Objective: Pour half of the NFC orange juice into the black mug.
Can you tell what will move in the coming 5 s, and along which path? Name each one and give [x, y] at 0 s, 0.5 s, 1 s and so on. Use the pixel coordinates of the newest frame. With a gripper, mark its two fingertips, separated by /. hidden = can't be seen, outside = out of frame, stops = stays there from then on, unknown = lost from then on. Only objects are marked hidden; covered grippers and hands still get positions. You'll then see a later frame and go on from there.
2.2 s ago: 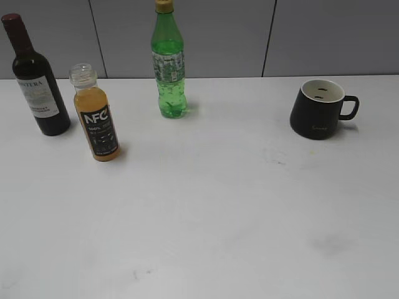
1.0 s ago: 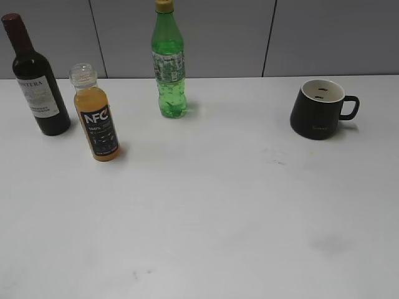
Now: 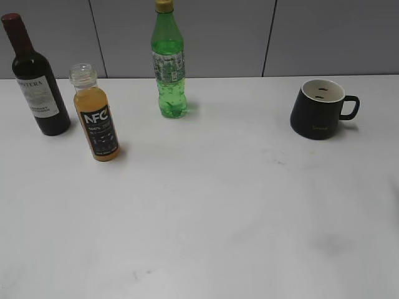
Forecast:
robot's right gripper: outside [393, 121]/outside [370, 123]/outside [369, 112]/outside [361, 113]/[396, 116] [360, 112]/[394, 115] [358, 110]/[390, 112] [361, 105]/[392, 106] [359, 102]/[389, 103] [365, 102]/[375, 103] [368, 104]/[369, 104]

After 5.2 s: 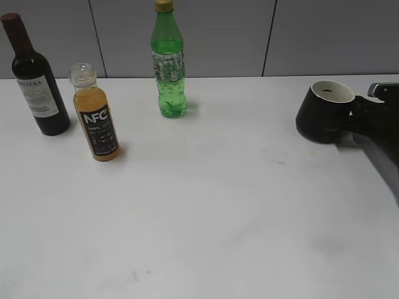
black mug: [327, 112] [293, 104] [198, 152] [187, 175] [179, 188] [177, 185] [174, 184] stops
robot's right gripper: [366, 105]/[367, 105] [336, 86]/[337, 86] [236, 114]/[238, 114] [221, 145]/[222, 145] [215, 152]/[217, 151] [211, 151]/[220, 147] [207, 161]/[232, 152] [224, 179]/[255, 166] [278, 211]/[313, 195] [270, 201]/[305, 182] [271, 284]/[301, 257]

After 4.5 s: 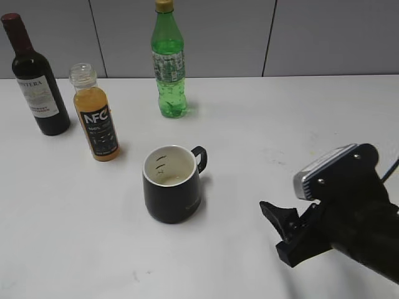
robot's right gripper: [271, 200]/[306, 182] [268, 281]/[298, 254] outside/[383, 274] outside outside outside stops

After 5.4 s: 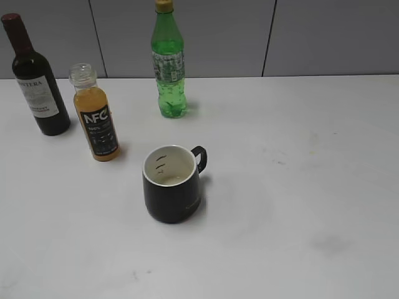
robot's left gripper: outside outside outside outside outside [5, 110]/[45, 122] [46, 122]/[84, 133] [66, 123]/[101, 132] [82, 126]/[114, 134] [92, 118]/[123, 126] [98, 120]/[126, 128]

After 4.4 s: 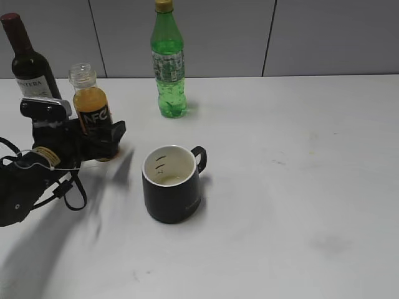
NFC orange juice bottle: [95, 114] [94, 113] [94, 113] [94, 112] [96, 106] [101, 97] [109, 103] [114, 111] [120, 122] [122, 127] [123, 130]
robot's left gripper: [90, 117]/[122, 126] [96, 121]/[125, 129] [101, 118]/[124, 124] [102, 118]/[123, 124] [106, 111]/[127, 119] [113, 99]/[134, 113] [115, 97]/[133, 119] [115, 97]/[130, 121] [122, 105]/[133, 130] stops

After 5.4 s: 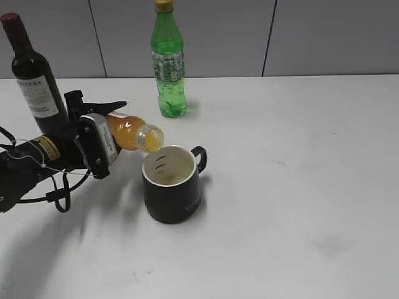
NFC orange juice bottle: [123, 131] [123, 126] [122, 121] [122, 117] [123, 119] [125, 120] [127, 121] [128, 123] [129, 125] stops
robot's left gripper: [124, 103]/[130, 128] [123, 98]/[129, 123] [122, 93]/[129, 118] [122, 88]/[129, 114] [123, 88]/[129, 114] [124, 89]/[128, 113] [125, 88]/[129, 112] [128, 89]/[130, 113] stops

